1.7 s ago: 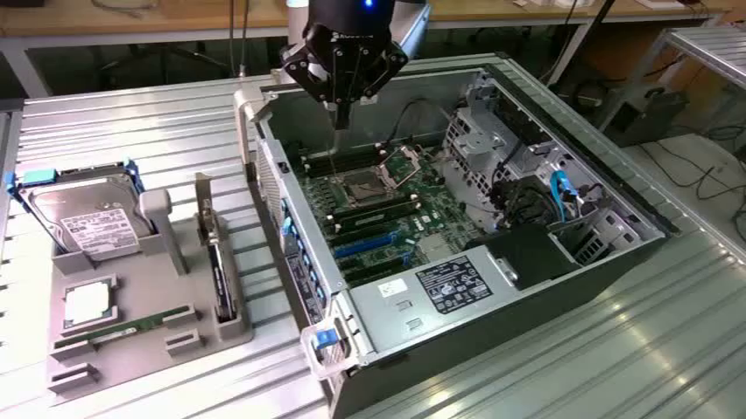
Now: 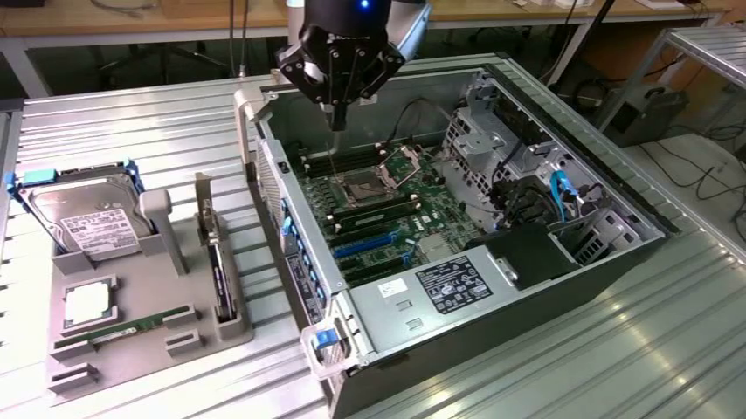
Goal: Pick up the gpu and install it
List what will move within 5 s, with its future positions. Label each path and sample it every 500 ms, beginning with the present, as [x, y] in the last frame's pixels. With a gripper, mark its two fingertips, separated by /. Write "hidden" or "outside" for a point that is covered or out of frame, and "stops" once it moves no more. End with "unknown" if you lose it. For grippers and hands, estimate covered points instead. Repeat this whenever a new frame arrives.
gripper: [337, 127]/[336, 127] [324, 131]/[323, 131] [303, 138]/[303, 138] [284, 146]/[284, 146] [268, 156]/[268, 156] [247, 169]/[246, 169] [232, 180]/[232, 180] [215, 191]/[214, 192] [200, 199]/[199, 199] stops

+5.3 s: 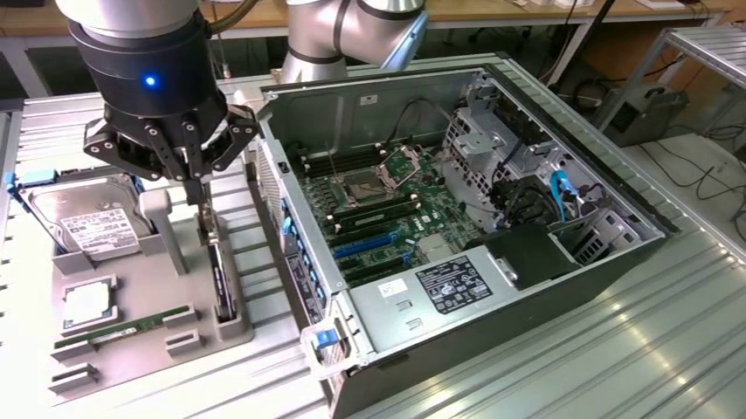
gripper: [200, 199]/[199, 199] [211, 197]/[188, 201] [216, 196]/[181, 202] [216, 201]/[180, 207] [217, 212]/[182, 219] [219, 221]/[185, 226] [221, 228]/[188, 232] [225, 242]/[193, 246] [226, 246]/[195, 251] [228, 248]/[198, 253] [229, 251]/[199, 256]

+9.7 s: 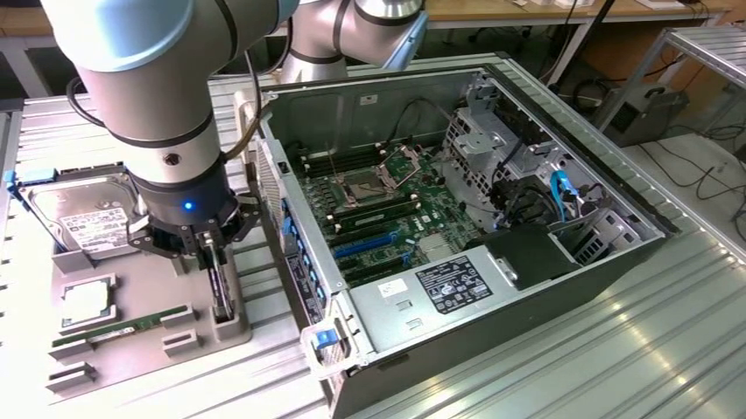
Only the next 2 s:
slim graphics card: [213, 256] [213, 254] [211, 248] [207, 238] [203, 225]
gripper: [220, 262]/[206, 266] [220, 261]/[206, 265] [218, 254]/[204, 258] [214, 239]/[199, 243] [210, 223]/[193, 227]

